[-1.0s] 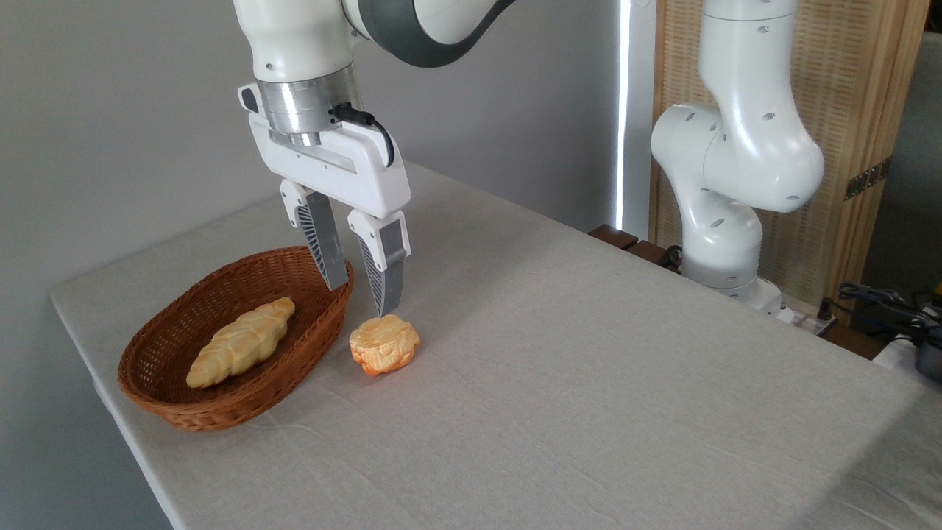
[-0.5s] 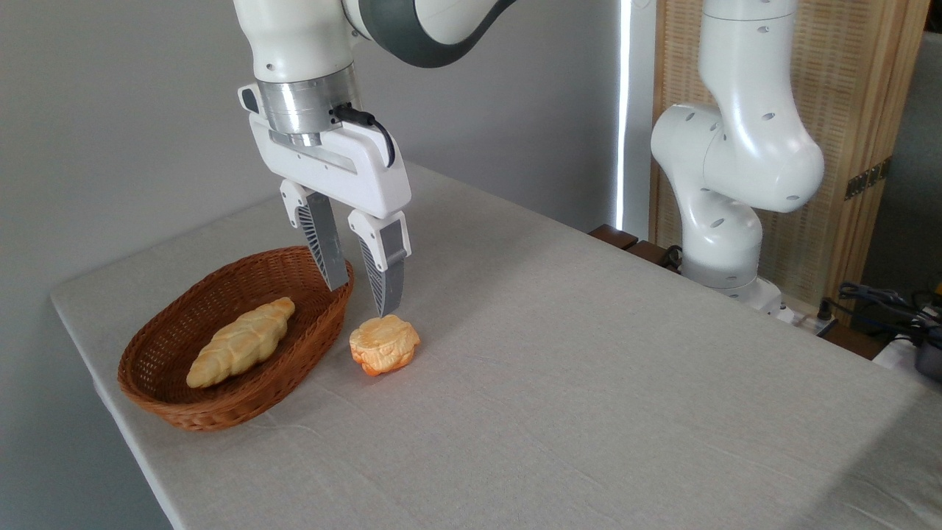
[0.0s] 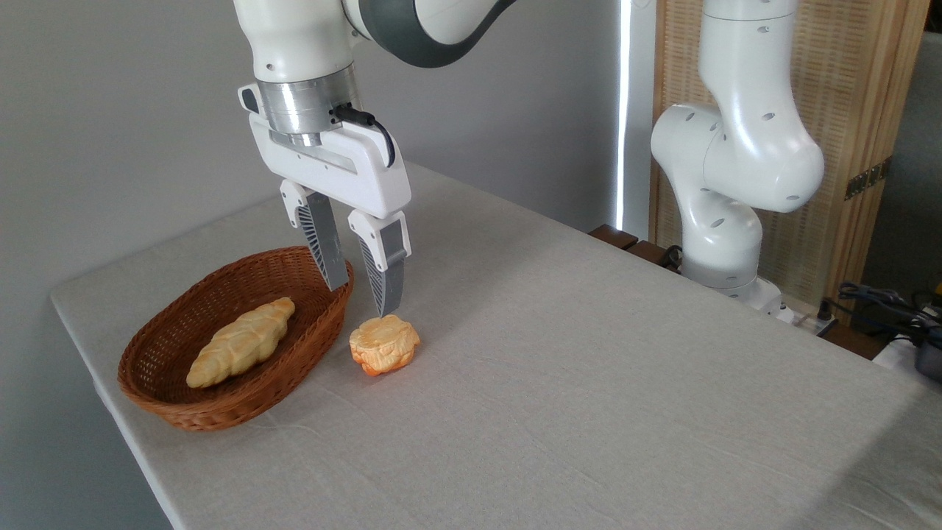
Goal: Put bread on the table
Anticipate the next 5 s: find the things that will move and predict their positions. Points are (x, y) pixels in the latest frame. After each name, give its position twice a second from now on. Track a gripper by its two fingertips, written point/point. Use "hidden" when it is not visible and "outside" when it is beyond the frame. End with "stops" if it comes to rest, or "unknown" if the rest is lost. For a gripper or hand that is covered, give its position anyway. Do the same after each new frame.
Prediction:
robot gripper: (339, 289)/(387, 315) (340, 289)/(391, 317) (321, 286)/(372, 312) (235, 269)/(291, 296) (215, 292)/(268, 318) (221, 313)/(271, 340) (226, 326)/(272, 354) (226, 327)/(271, 355) (234, 328)/(265, 349) stops

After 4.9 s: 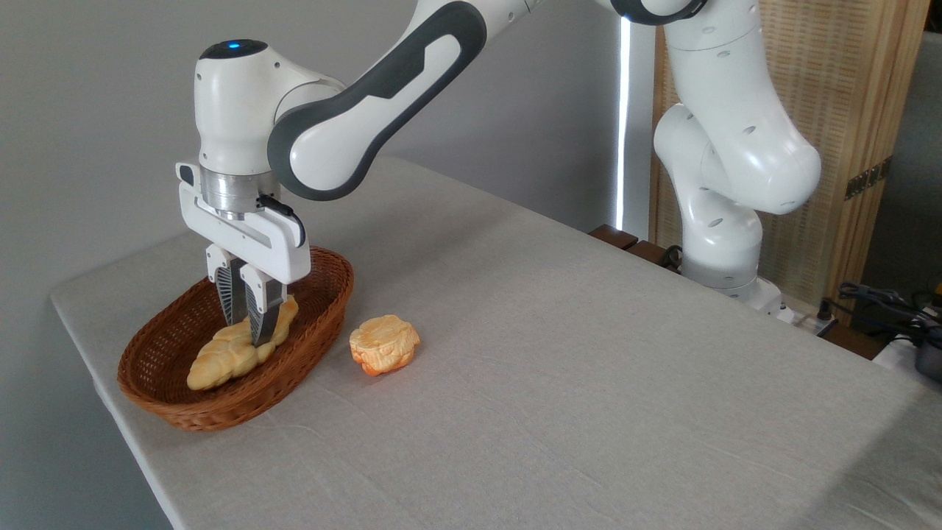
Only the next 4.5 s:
long braided bread: (241, 343) (241, 343) (232, 335) (222, 327) (230, 292) (321, 275) (430, 322) (437, 333) (445, 343) (452, 353)
robot gripper: (235, 330)/(261, 346) (235, 330)/(259, 346) (227, 321)/(249, 336) (219, 312)/(240, 327) (228, 272)/(249, 287) (316, 255)/(339, 269) (421, 303)/(446, 317) (393, 291)/(426, 310) (365, 279)/(407, 304) (337, 266)/(387, 297)

